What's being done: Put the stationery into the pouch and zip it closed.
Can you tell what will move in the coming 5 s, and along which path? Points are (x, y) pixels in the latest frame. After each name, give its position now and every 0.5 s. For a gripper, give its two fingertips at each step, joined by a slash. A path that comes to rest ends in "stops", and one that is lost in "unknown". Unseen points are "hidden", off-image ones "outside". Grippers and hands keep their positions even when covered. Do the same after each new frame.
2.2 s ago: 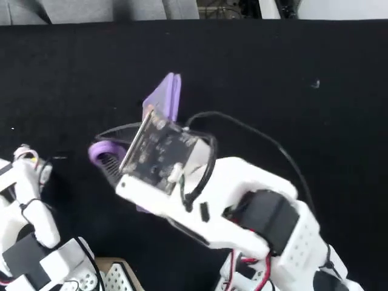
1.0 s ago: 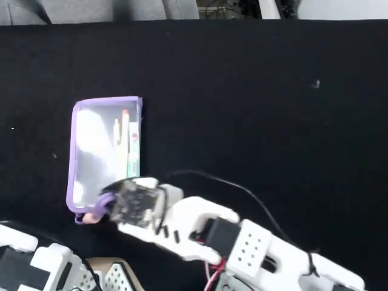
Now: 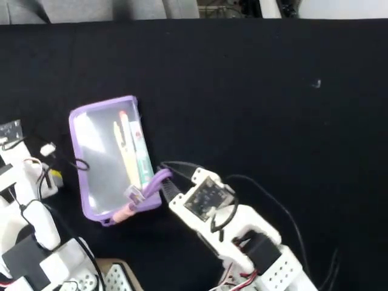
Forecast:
purple zip pouch: (114, 158) (117, 159) (121, 159) (124, 159) (127, 158) (129, 157) (132, 155) (137, 151) (141, 147) (143, 146) (143, 145)
yellow pen: (125, 157) (127, 157) (130, 156) (134, 155) (136, 154) (139, 152) (141, 150) (144, 148) (147, 147) stops
orange-capped marker: (130, 146) (133, 146) (135, 145) (137, 144) (138, 143) (140, 142) (141, 140) (143, 137) (145, 137) stops
white and green marker: (141, 155) (144, 153) (147, 152) (150, 150) (153, 149) (155, 148) (157, 147) (158, 145) (158, 142) stops
left gripper: (33, 173)/(61, 177) (55, 177)/(82, 182) (75, 180)/(102, 189) (82, 178)/(105, 191) (82, 172)/(96, 188) (82, 167)/(88, 185) (81, 163)/(83, 183) (96, 167)/(97, 184) (124, 172)/(130, 188) (137, 177)/(143, 197) (141, 173)/(145, 192)
right gripper: (158, 169)/(161, 163) (165, 160)/(168, 155) (172, 153)/(176, 148) (175, 146)/(179, 142) (175, 139)/(179, 135) (174, 132)/(178, 129) (170, 119)/(174, 115) (174, 101)/(179, 97) (179, 97)/(183, 93) (181, 96)/(185, 93) (184, 95)/(188, 92)

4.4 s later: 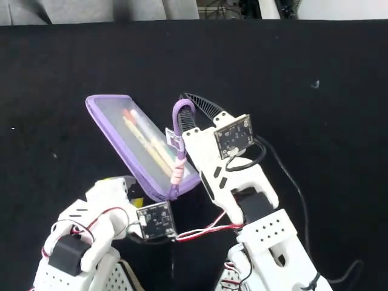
purple zip pouch: (142, 146) (143, 145) (144, 145) (143, 145) (143, 144) (141, 136) (139, 125) (136, 114) (139, 116) (141, 119) (143, 121)
yellow pen: (149, 147) (149, 147) (150, 145) (152, 143) (154, 142) (149, 133) (143, 122) (136, 111) (137, 114) (138, 117) (138, 120)
orange-capped marker: (147, 137) (147, 137) (148, 136) (148, 133) (149, 130) (145, 123) (140, 115) (135, 107) (136, 111) (137, 115) hidden
white and green marker: (158, 142) (158, 141) (158, 139) (159, 134) (159, 129) (153, 120) (146, 109) (139, 99) hidden hidden hidden
left gripper: (136, 178)/(143, 198) (140, 174)/(145, 193) (145, 172)/(148, 189) (151, 172)/(154, 187) (158, 173)/(159, 186) (152, 162)/(154, 173) (144, 149)/(147, 157) (135, 136)/(139, 142) (131, 136)/(136, 141) (129, 137)/(135, 140) (132, 137)/(138, 141)
right gripper: (181, 96)/(184, 93) (184, 95)/(187, 92) (186, 95)/(189, 92) (186, 95)/(189, 92) (186, 95)/(189, 92) (201, 88)/(205, 85) (220, 79)/(225, 76) (239, 70)/(245, 67) (261, 58)/(268, 56) (280, 41)/(287, 40) (283, 13)/(290, 11)

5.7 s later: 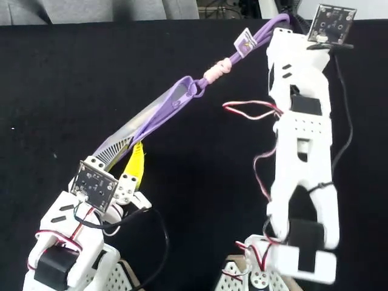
purple zip pouch: (144, 122) (147, 123) (173, 107) (201, 75) stops
left gripper: (133, 137)/(139, 140) (133, 137)/(140, 140) (125, 135)/(129, 137) (124, 134)/(129, 136) (133, 142)/(136, 144) (138, 150)/(141, 152) (138, 156)/(142, 157) (139, 156)/(142, 158) (123, 159)/(127, 160) (103, 170)/(107, 171) (91, 182)/(95, 183)
right gripper: (286, 12)/(292, 10) (292, 18)/(298, 16) (328, 30)/(335, 28) (329, 35)/(335, 33) (274, 49)/(283, 49) (261, 70)/(274, 70) (230, 99)/(253, 97) (229, 99)/(253, 97) (235, 116)/(258, 112) (239, 137)/(262, 135) (238, 151)/(261, 152)

